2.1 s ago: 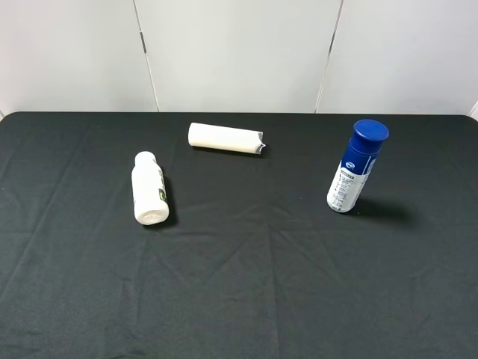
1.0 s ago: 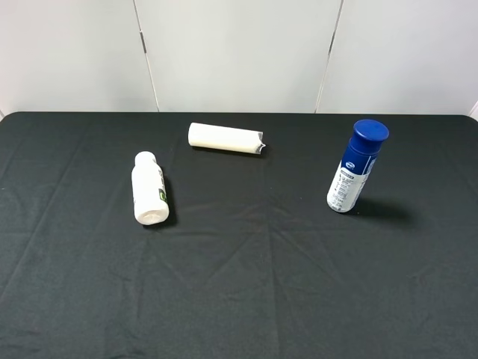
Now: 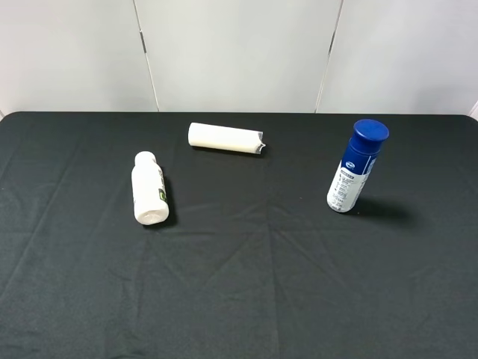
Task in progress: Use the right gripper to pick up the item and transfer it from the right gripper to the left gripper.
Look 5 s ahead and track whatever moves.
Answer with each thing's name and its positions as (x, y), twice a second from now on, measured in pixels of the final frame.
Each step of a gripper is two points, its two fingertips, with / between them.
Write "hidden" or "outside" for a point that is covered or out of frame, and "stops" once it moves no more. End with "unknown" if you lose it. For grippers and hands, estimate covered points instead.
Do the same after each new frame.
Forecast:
blue and white bottle: (357, 166) (357, 166) (357, 166) (357, 166) (357, 166) (357, 166) (357, 166) (357, 166) (357, 161) (358, 139) (353, 115)
right gripper: outside (399, 83)/(459, 82) (360, 97)/(420, 92) (343, 122)/(398, 111) (336, 144)/(387, 133) (334, 160)/(386, 148) (336, 173)/(381, 161) (345, 170)/(372, 163) (346, 165)/(373, 158) (345, 142)/(374, 137) (338, 116)/(366, 117)

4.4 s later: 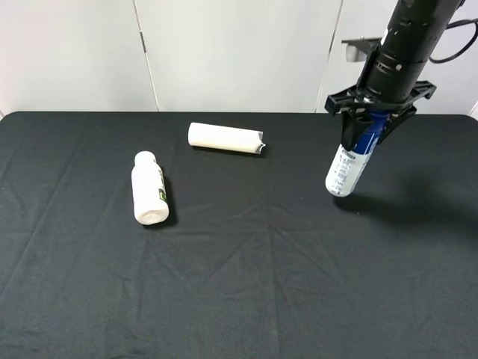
blue and white bottle: (359, 145) (354, 122) (350, 98) (339, 85) (324, 77) (298, 75) (265, 85) (262, 87) (261, 87) stops
left gripper: outside outside outside outside outside outside outside outside outside (75, 107)/(111, 184) (162, 105)/(201, 177)
right gripper: (347, 149)/(376, 143) (340, 124)/(368, 122) (333, 98)/(360, 102) (324, 82)/(350, 89) (312, 74)/(335, 81) (292, 75)/(311, 79) (262, 88)/(277, 89) (259, 91)/(274, 92) (258, 90)/(273, 91) (255, 88)/(270, 90) (254, 88)/(270, 90)

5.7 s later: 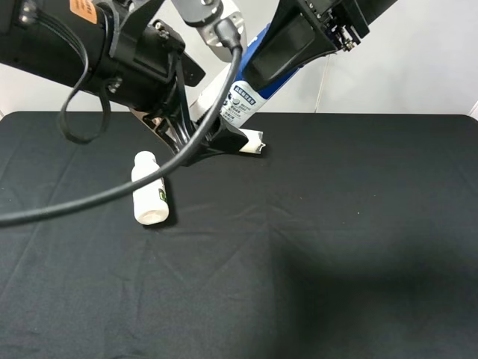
left gripper: (202, 77)/(246, 138) (210, 80)/(249, 136) (213, 91)/(240, 128) (211, 94)/(237, 134) stops
right gripper: (249, 84)/(265, 85) (248, 82)/(264, 84) (246, 79)/(265, 82) (241, 76)/(272, 81) (249, 77)/(280, 76) (282, 67)/(311, 55) (363, 37)/(390, 21) (419, 19)/(445, 0) outside outside outside

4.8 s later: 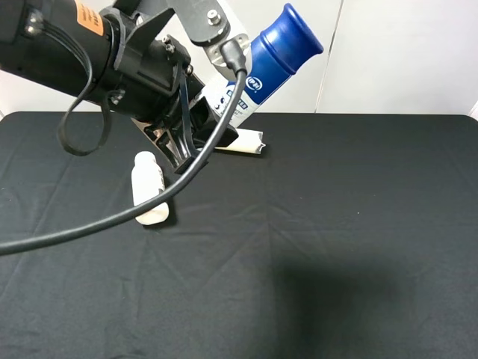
blue and white bottle: (250, 85) (249, 85) (213, 69) (175, 55) (76, 54) (16, 87) (17, 138) (33, 162) (49, 187) (58, 193) (67, 197)
left gripper: (211, 94)/(237, 135) (209, 94)/(236, 134) (177, 79)/(207, 115) (143, 66)/(176, 96) (51, 68)/(87, 89) (0, 103)/(31, 115) (6, 152)/(31, 162) (19, 174)/(47, 184) (31, 195)/(63, 205) (35, 202)/(72, 205) (37, 208)/(81, 203)

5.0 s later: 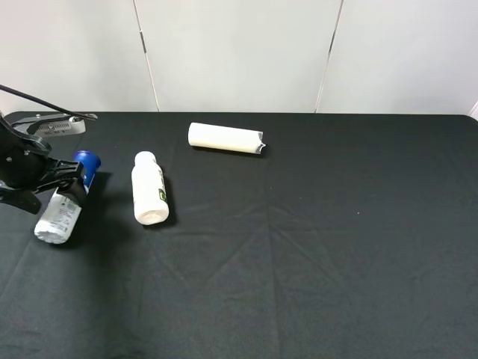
left gripper: (37, 209)/(81, 203) (34, 209)/(87, 201) (28, 188)/(88, 181) (5, 117)/(51, 111) outside outside outside outside outside outside outside

